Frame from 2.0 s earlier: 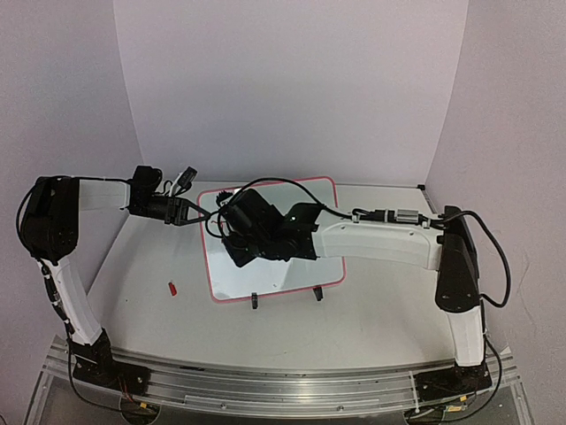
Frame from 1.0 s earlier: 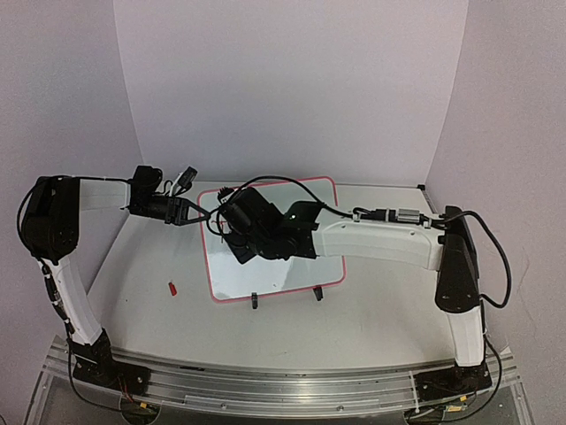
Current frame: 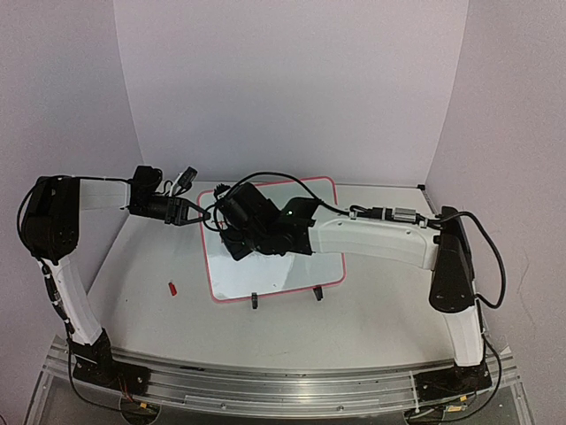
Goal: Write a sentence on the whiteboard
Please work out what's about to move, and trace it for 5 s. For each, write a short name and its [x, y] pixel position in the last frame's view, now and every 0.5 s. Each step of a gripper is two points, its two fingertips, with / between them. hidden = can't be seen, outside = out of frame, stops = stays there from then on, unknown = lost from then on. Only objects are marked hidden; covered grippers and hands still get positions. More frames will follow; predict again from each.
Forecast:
robot's right gripper: [238, 231]/[239, 231] [237, 235]/[237, 234] [247, 229]/[248, 229] [252, 228]/[252, 228] [252, 228]/[252, 228] [251, 229]/[252, 229] [248, 227]/[249, 226] [247, 230]/[248, 230] [248, 236]/[249, 236] [249, 236]/[250, 236] [253, 230]/[253, 230]

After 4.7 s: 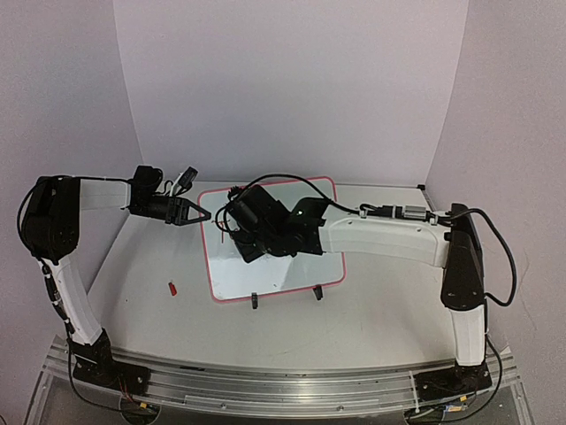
robot's right gripper: [251, 235]/[252, 234] [253, 223]/[254, 223] [251, 219]/[251, 219] [251, 220]/[252, 220] [253, 224]/[254, 224] [254, 228]/[255, 227] [254, 232]/[254, 232] [255, 234]/[255, 234] [256, 234]/[256, 233] [255, 235]/[256, 235] [264, 223]/[265, 223]

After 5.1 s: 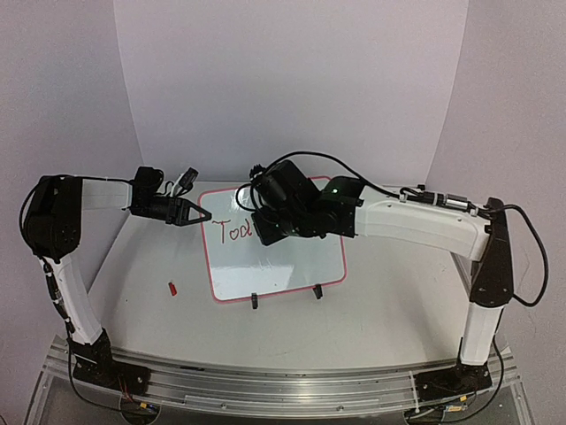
robot's right gripper: [266, 221]/[266, 220] [265, 227]/[266, 227] [265, 224]/[265, 224] [264, 225]/[264, 224] [261, 226]/[262, 226] [261, 229]/[262, 229] [263, 232]/[264, 232] [266, 227]/[267, 227] [265, 223]/[266, 223] [266, 227]/[267, 227] [268, 231]/[268, 231]

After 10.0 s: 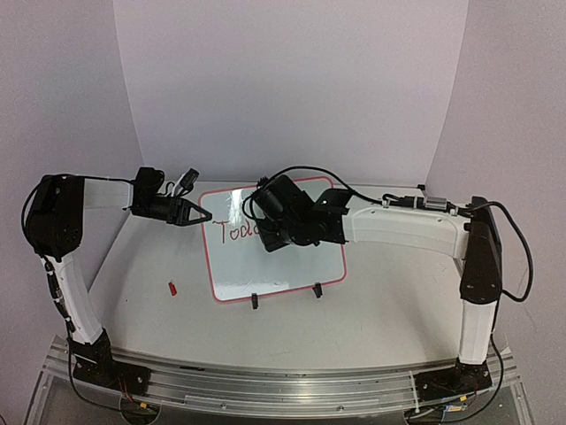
robot's right gripper: [274, 228]/[275, 228] [277, 228]/[277, 227] [279, 220]/[280, 220] [279, 221]/[279, 221] [280, 227]/[281, 227] [282, 235]/[282, 234] [280, 239]/[281, 239] [275, 240]/[276, 240] [274, 240]/[275, 240] [282, 237]/[282, 236] [297, 219]/[297, 218]

